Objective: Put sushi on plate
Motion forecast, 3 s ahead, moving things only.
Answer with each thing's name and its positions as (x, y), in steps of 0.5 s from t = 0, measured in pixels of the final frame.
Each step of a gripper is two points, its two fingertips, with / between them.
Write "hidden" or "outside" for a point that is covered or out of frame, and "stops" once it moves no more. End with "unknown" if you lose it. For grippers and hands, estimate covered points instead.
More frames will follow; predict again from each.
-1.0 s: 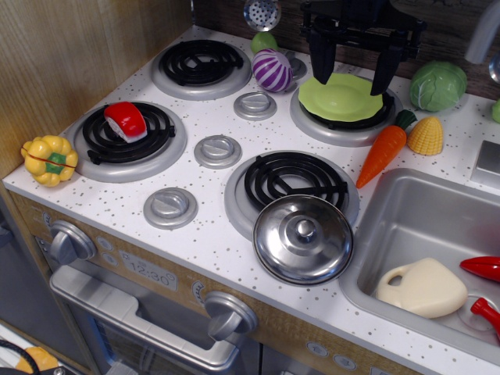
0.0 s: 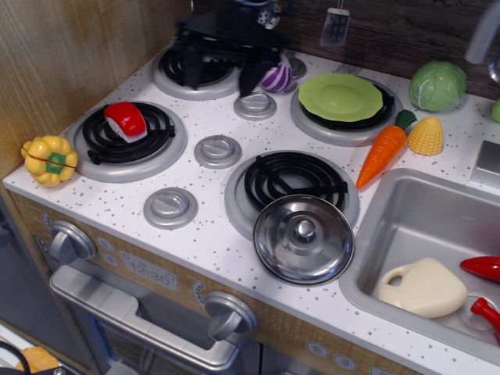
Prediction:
red and white sushi: (126, 122) (126, 122) (126, 122) (131, 121) (156, 120) (232, 98) (309, 77)
black robot gripper: (191, 87)/(245, 95) (132, 100)/(184, 97) (105, 130)/(155, 123) (111, 143)/(157, 136) (141, 135)/(177, 131) (217, 112)/(252, 111) (294, 88)/(328, 91)

